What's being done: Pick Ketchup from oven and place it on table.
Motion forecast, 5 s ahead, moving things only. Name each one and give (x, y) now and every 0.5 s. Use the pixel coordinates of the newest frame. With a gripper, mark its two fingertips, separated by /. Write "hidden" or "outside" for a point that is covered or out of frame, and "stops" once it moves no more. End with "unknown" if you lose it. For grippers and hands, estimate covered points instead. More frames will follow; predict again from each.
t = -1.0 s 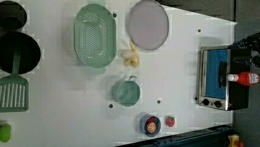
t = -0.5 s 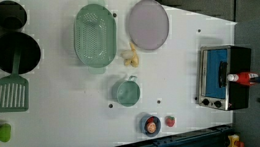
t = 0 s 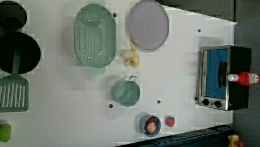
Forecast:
red ketchup bottle: (245, 78) (245, 78) (245, 78) (245, 78) (245, 77) (247, 77) hidden (231, 61) (198, 70) (171, 76) (166, 77)
black robot gripper: outside outside outside outside (248, 68)/(248, 86) (250, 69)/(248, 84) outside (230, 49)/(239, 67) (196, 60)/(205, 74) (168, 67)/(178, 78) (169, 64)/(177, 78)

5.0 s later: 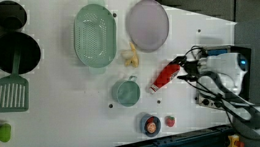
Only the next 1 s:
black robot gripper: (169, 63)/(177, 78) (248, 26)/(251, 47) (236, 49)/(245, 69)

